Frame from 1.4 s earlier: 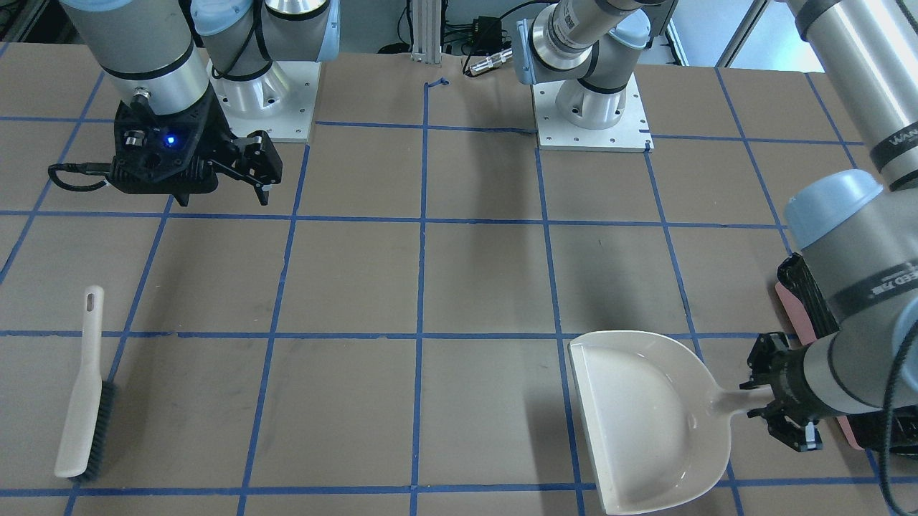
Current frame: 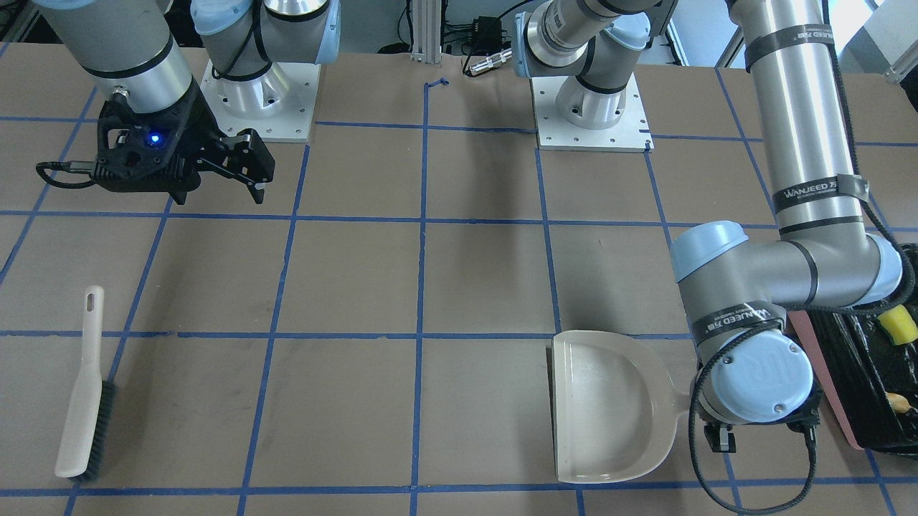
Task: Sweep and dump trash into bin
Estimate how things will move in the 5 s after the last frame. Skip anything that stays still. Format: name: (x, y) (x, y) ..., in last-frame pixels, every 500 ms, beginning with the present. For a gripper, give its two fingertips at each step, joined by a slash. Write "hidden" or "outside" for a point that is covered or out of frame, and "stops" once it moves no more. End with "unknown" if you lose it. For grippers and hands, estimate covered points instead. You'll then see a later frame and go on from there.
robot's left gripper: (705, 392)/(708, 413) (694, 393)/(697, 414) (692, 382)/(696, 415) (713, 382)/(724, 437) (760, 393)/(771, 460) (789, 387)/(781, 452) (784, 361)/(746, 413) (728, 312)/(668, 344) (676, 270)/(607, 285) (627, 242)/(560, 241) (628, 208)/(560, 204)
robot's right gripper: (258, 199)/(187, 199) (268, 195)/(198, 198) (247, 180)/(173, 180) (250, 158)/(175, 158) (247, 148)/(171, 148) (249, 153)/(174, 152) (258, 164)/(186, 164) stops

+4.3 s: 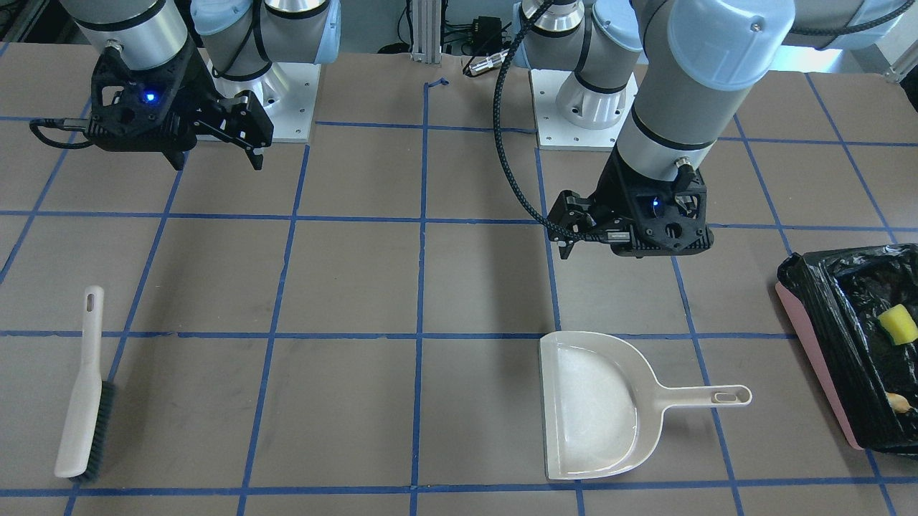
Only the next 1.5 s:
robot's left gripper: (633, 252)/(566, 254) (627, 216)/(559, 212) (634, 202)/(566, 198) (637, 203)/(569, 200)

